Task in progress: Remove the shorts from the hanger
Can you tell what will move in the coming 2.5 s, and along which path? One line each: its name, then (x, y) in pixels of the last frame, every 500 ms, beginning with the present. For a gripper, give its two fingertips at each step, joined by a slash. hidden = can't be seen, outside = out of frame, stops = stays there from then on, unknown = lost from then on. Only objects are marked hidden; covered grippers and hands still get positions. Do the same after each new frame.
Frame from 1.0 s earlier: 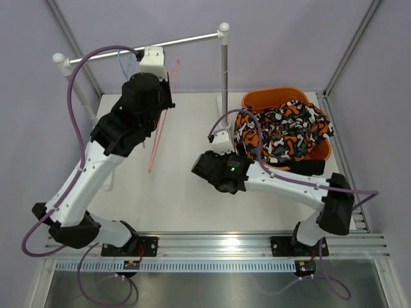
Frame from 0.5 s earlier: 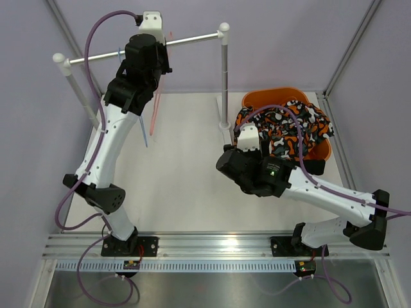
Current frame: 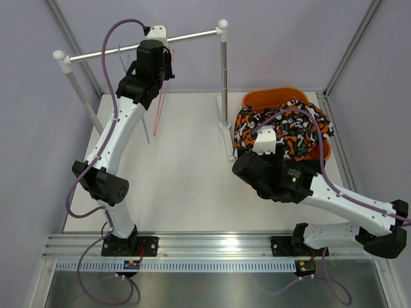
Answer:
robot's left gripper: (164, 65)/(165, 65) (165, 74)/(169, 74) (145, 66)/(163, 65) (141, 77)/(162, 77) (177, 133)/(197, 143) (179, 160)/(197, 174)
robot's right gripper: (246, 161)/(269, 158) (247, 163)/(270, 161) (245, 164)/(268, 162) (246, 162)/(271, 161) (248, 162)/(273, 162) (253, 165)/(277, 165)

